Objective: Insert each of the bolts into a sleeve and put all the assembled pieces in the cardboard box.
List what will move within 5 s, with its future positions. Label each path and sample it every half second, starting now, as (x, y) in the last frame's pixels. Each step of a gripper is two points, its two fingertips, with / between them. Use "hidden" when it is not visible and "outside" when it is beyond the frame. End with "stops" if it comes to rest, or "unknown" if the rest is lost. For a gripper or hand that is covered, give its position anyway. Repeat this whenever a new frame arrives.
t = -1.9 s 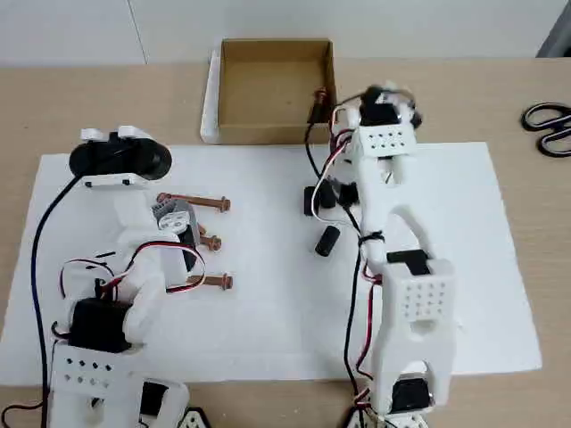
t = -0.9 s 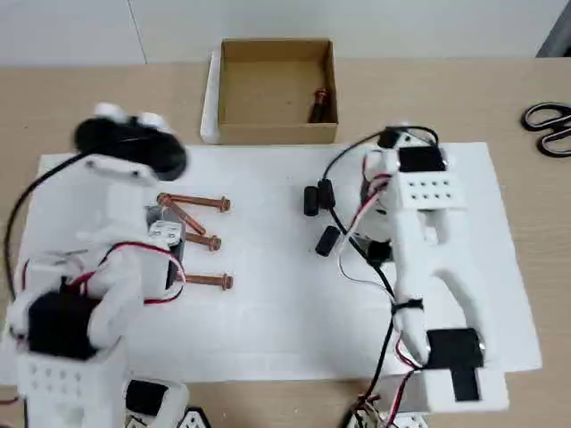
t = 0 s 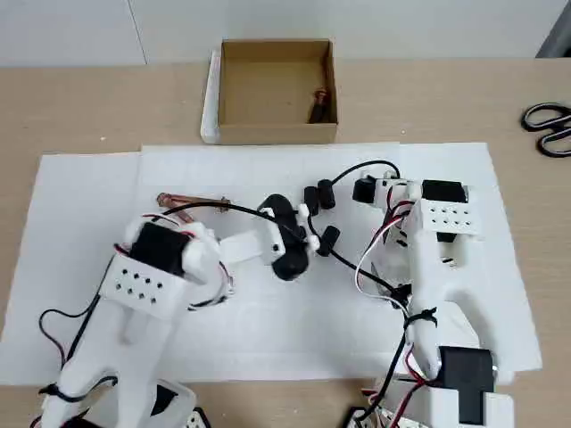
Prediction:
copper bolt: (203, 280) (203, 280) (203, 280) (203, 277) (203, 273) (203, 270) (203, 266) (203, 267) (204, 268) hidden hidden
black sleeve: (401, 295) (400, 308) (398, 315) stops
left gripper: (194, 260)/(196, 270) (186, 261)/(186, 284) (191, 261)/(191, 290) (196, 260)/(196, 288) (201, 258)/(201, 286) (204, 256)/(204, 284) (205, 252)/(204, 282) (210, 252)/(208, 280) (211, 255)/(210, 278) (219, 256)/(217, 276) (226, 258)/(225, 274)
right gripper: (393, 296)/(412, 292) (390, 309)/(409, 305) (388, 315)/(408, 311) stops

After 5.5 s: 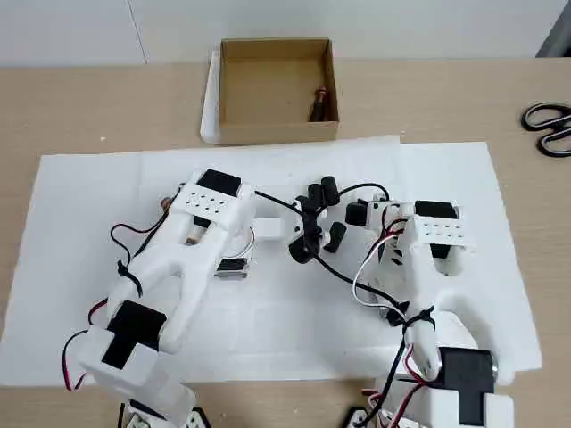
copper bolt: hidden hidden hidden hidden hidden hidden (270, 264) (242, 240) (243, 224) (241, 217) (240, 234)
black sleeve: (398, 315) (398, 315) (398, 315) (404, 280) (407, 251) hidden (388, 236) (390, 257) (376, 259) (319, 252) (285, 270)
left gripper: (234, 259)/(233, 272) (232, 263)/(231, 274) (232, 263)/(231, 273) (237, 208)/(242, 216) (237, 187)/(246, 193) (253, 227)/(261, 234) (268, 252)/(277, 258) (235, 222)/(249, 225) (228, 203)/(248, 203) (221, 200)/(244, 200) (219, 221)/(242, 219)
right gripper: (388, 315)/(408, 311) (388, 315)/(408, 311) (388, 315)/(408, 311) (394, 279)/(414, 277) (393, 241)/(413, 241) (382, 233)/(403, 230) (376, 245)/(398, 238) (376, 262)/(400, 255) (362, 260)/(386, 253) (307, 256)/(329, 246) (271, 274)/(294, 263)

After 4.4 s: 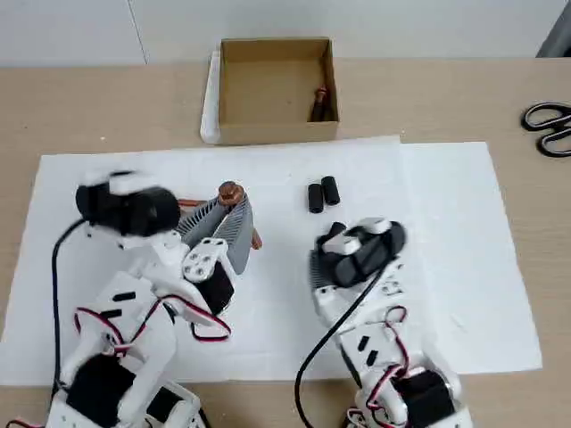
copper bolt: (242, 213) (240, 230) (244, 238) (253, 244) (253, 244) (253, 244) (253, 245) (256, 249) (261, 256) (267, 264) (270, 268)
black sleeve: (326, 248) (291, 266) (277, 276) (275, 280) (270, 284) (270, 284) (273, 280) (276, 277) hidden hidden hidden
left gripper: (221, 196)/(244, 196) (220, 217)/(242, 215) (222, 224)/(246, 223) (232, 229)/(256, 228) (231, 228)/(256, 227) (230, 228)/(255, 227) (231, 230)/(255, 229) (235, 235)/(259, 235) (245, 243)/(268, 246) (255, 252)/(277, 258) (259, 257)/(282, 263)
right gripper: (314, 252)/(336, 243) (278, 270)/(301, 260) (264, 280)/(287, 268) (261, 284)/(284, 271) (255, 290)/(278, 274) (256, 289)/(279, 273) (259, 284)/(283, 269) (261, 281)/(285, 267) (261, 284)/(284, 270) stops

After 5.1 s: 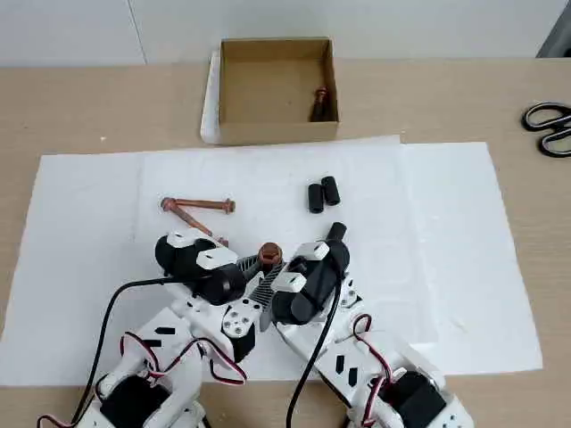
copper bolt: (270, 268) (265, 270) (267, 275) (274, 280) (286, 241) (301, 174) (316, 106) (319, 71) hidden hidden hidden
left gripper: (260, 257)/(283, 263) (248, 243)/(284, 256) (254, 252)/(286, 273) (239, 246)/(276, 264) (217, 200)/(256, 209) (201, 138)/(234, 139) (186, 77)/(212, 69) (186, 67)/(214, 61) (197, 78)/(228, 75) (204, 82)/(236, 80) (199, 92)/(232, 89)
right gripper: (260, 288)/(282, 273) (256, 289)/(277, 273) (258, 288)/(280, 268) (260, 289)/(280, 264) (272, 250)/(290, 229) (289, 184)/(308, 171) (306, 118)/(326, 113) (303, 86)/(323, 83) (288, 87)/(311, 83) (278, 80)/(306, 76) (278, 90)/(309, 86)

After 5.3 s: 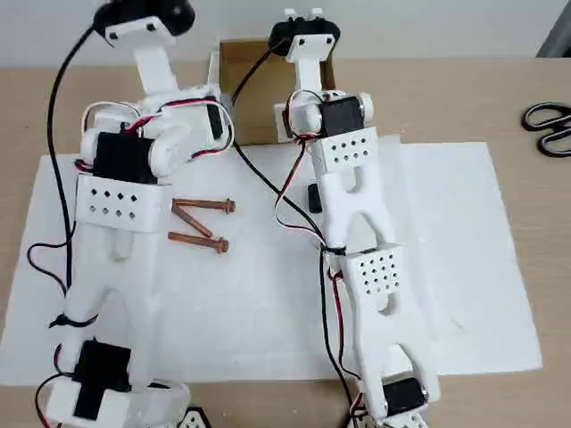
black sleeve: hidden (335, 237) (335, 237) (335, 237) (335, 237) (335, 237) (334, 237) (329, 235) (324, 231) (320, 223) (316, 215)
left gripper: (193, 100)/(227, 96) (177, 134)/(211, 132) (183, 169)/(214, 167) (183, 175)/(215, 169) (183, 173)/(215, 164) (183, 173)/(215, 164) (183, 173)/(215, 164) (183, 173)/(215, 164) (184, 173)/(216, 165) (185, 174)/(217, 167) (187, 175)/(218, 169)
right gripper: (285, 109)/(314, 104) (293, 135)/(321, 129) (304, 198)/(332, 189) (311, 225)/(340, 217) (318, 239)/(346, 232) (322, 239)/(349, 234) (322, 234)/(347, 233) (318, 234)/(340, 233) (313, 231)/(334, 230) (309, 222)/(331, 221) (304, 213)/(327, 212)

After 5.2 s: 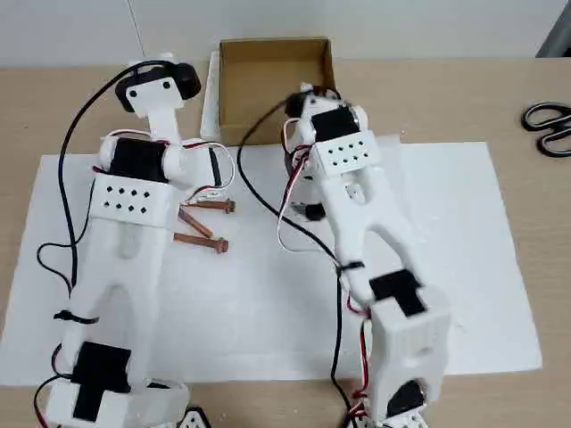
left gripper: (187, 176)/(219, 169) (176, 182)/(206, 187) (176, 197)/(197, 214) (185, 217)/(188, 248) (185, 223)/(184, 256) (194, 225)/(192, 257) (202, 226)/(199, 258) (205, 225)/(202, 255) (208, 224)/(204, 251) (210, 225)/(206, 250) (211, 231)/(208, 254)
right gripper: (302, 210)/(326, 209) (343, 220)/(364, 219) (370, 241)/(390, 241) (388, 268)/(408, 270) (423, 274)/(442, 279) stops

